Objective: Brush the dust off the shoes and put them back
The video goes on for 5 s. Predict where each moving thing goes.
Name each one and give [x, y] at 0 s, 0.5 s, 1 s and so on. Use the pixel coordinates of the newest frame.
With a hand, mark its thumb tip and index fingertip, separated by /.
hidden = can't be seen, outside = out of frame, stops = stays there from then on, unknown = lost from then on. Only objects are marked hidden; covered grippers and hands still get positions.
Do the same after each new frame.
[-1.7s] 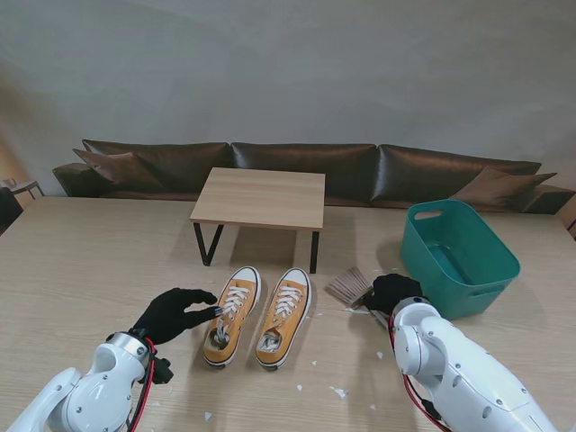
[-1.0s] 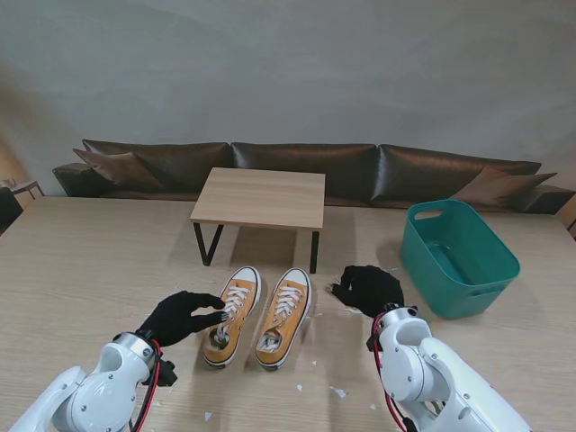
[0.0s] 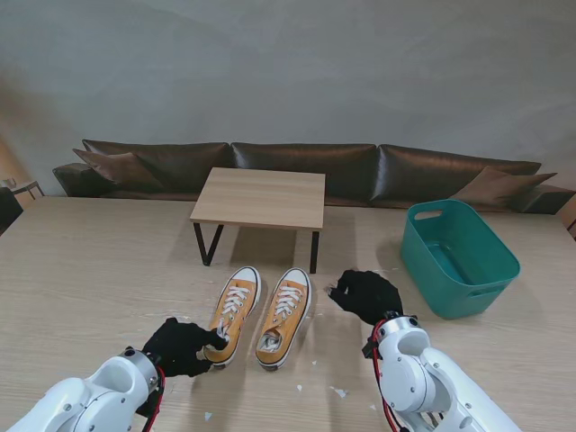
orange canvas sneaker: [233, 317] [234, 317] [235, 316] [241, 307] [255, 283] [261, 283] [259, 284] [256, 284] [251, 277] [259, 267] [266, 264]
left black-gloved robot hand: [210, 365]/[225, 344] [211, 363]/[226, 340] [215, 358]/[226, 331] [229, 340]/[229, 304] [242, 311]/[239, 272] [241, 305]/[250, 269] [249, 298]/[250, 260] [245, 290]/[250, 256] [223, 284]/[233, 240] [224, 297]/[232, 248] [244, 306]/[243, 256]
right black-gloved robot hand: [328, 291]/[339, 284] [325, 290]/[336, 284] [318, 290]/[326, 279] [295, 297]/[298, 260] [268, 313]/[265, 254] [261, 311]/[256, 245] [251, 308]/[252, 258] [240, 308]/[255, 264] [233, 301]/[257, 259] [238, 289]/[269, 245] [247, 280]/[284, 237]

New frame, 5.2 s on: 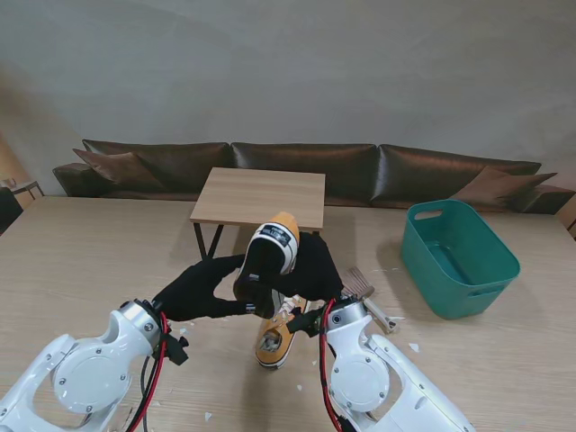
orange canvas sneaker: [268, 265] [266, 270] [266, 270] [263, 272] [259, 274] [257, 276] [244, 283] [232, 296] [230, 309] [230, 317] [227, 315]
left black-gloved robot hand: [255, 308]/[249, 257] [265, 308]/[250, 268] [270, 305]/[252, 262] [263, 302]/[245, 260] [261, 302]/[242, 261] [260, 301]/[241, 261] [248, 303]/[227, 268] [239, 311]/[216, 281] [238, 316]/[216, 291] [239, 319]/[218, 296] [232, 313]/[216, 295]
right black-gloved robot hand: [250, 277]/[290, 236] [248, 273]/[290, 235] [248, 266]/[290, 232] [254, 259]/[293, 222] [257, 257]/[290, 227] [265, 252]/[295, 220] [273, 248]/[286, 217] [283, 252]/[288, 221] [294, 258]/[298, 231] [299, 261]/[302, 236] [301, 262]/[304, 237]

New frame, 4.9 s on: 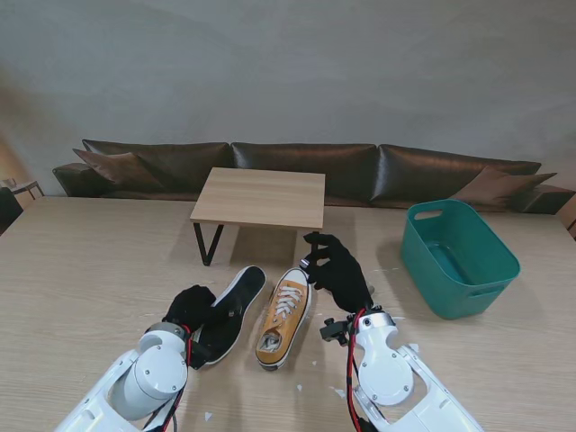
orange canvas sneaker: [229, 316] [221, 312] [219, 313] [219, 313] [221, 311] [221, 311] [217, 312] stops
left black-gloved robot hand: [234, 313]/[217, 296] [225, 310]/[211, 293] [220, 314]/[216, 288] [218, 315]/[220, 285] [220, 313]/[223, 283] [219, 312]/[224, 283] [215, 313]/[220, 283] [214, 314]/[220, 281] [214, 313]/[220, 278] [214, 307]/[220, 269] [215, 305]/[220, 271]
right black-gloved robot hand: [301, 262]/[304, 237] [302, 262]/[305, 238] [304, 262]/[307, 238] [305, 262]/[308, 239] [306, 262]/[308, 239] [306, 262]/[309, 239] [307, 262]/[309, 240] [307, 263]/[309, 240] [306, 263]/[308, 241] [306, 264]/[307, 242] [298, 282]/[295, 264]

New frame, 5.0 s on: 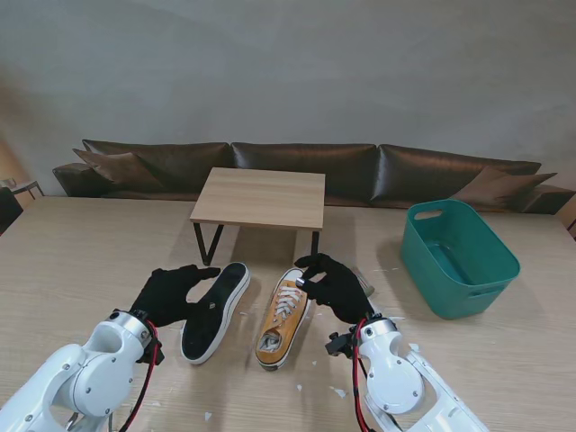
orange canvas sneaker: [284, 319] [284, 319] [284, 319] [284, 319] [284, 323] [281, 327] [277, 321] [273, 312] [273, 306] [274, 300] [275, 294]
left black-gloved robot hand: [215, 305]/[220, 271] [221, 307]/[227, 276] [220, 310]/[223, 278] [219, 310]/[220, 279] [216, 310]/[218, 279] [213, 312]/[215, 282] [217, 322]/[222, 289] [229, 342]/[243, 298] [249, 333]/[252, 289] [268, 324]/[261, 281] [284, 317]/[267, 274]
right black-gloved robot hand: [298, 282]/[295, 264] [287, 339]/[282, 317] [278, 356]/[272, 333] [271, 364]/[269, 337] [265, 367]/[265, 340] [262, 357]/[262, 336] [263, 333]/[267, 318] [264, 311]/[272, 298] [269, 297]/[276, 292] [274, 284]/[280, 286] [280, 272]/[283, 278]

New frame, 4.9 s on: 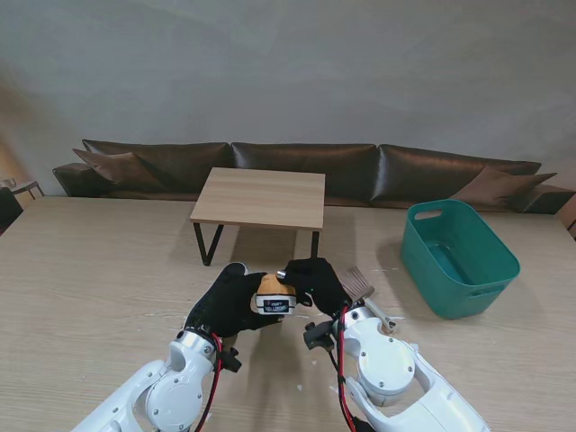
orange canvas sneaker: [275, 295] [276, 288] [269, 291] [266, 290] [273, 287] [271, 290] [271, 295] [277, 312] [278, 318] [275, 319] [272, 319]
left black-gloved robot hand: [283, 318]/[268, 274] [288, 313]/[264, 270] [280, 303]/[254, 264] [276, 292]/[248, 256] [282, 285]/[251, 248] [277, 279]/[250, 246] [267, 267]/[249, 235] [241, 256]/[236, 218] [226, 267]/[221, 232] [221, 274]/[215, 242] [222, 276]/[216, 246]
right black-gloved robot hand: [278, 274]/[283, 282] [287, 261]/[284, 262] [293, 273]/[288, 254] [288, 295]/[288, 260] [274, 313]/[286, 274] [268, 310]/[287, 282] [265, 309]/[288, 290] [268, 319]/[292, 302] [267, 321]/[292, 308] [261, 320]/[287, 309] [259, 318]/[284, 309]

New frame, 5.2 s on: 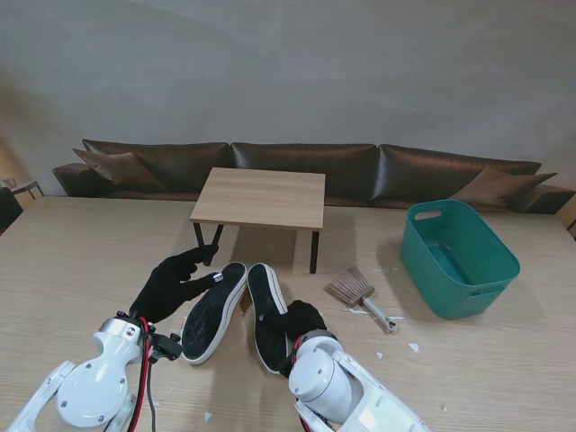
orange canvas sneaker: [272, 319] [276, 319] [284, 317] [287, 316] [288, 317] [292, 317] [292, 318] [291, 318] stops
left black-gloved robot hand: [222, 276]/[218, 247] [225, 277]/[221, 249] [226, 278]/[223, 251] [227, 280]/[224, 254] [228, 282]/[226, 258] [229, 284]/[227, 261] [229, 285]/[227, 262] stops
right black-gloved robot hand: [259, 317]/[284, 309] [266, 318]/[287, 306] [274, 316]/[298, 296] [280, 314]/[298, 285] [282, 314]/[295, 280] [286, 313]/[290, 276] [287, 314]/[290, 280] [289, 314]/[293, 276] [289, 314]/[293, 275] [286, 315]/[293, 279] [285, 314]/[287, 285]

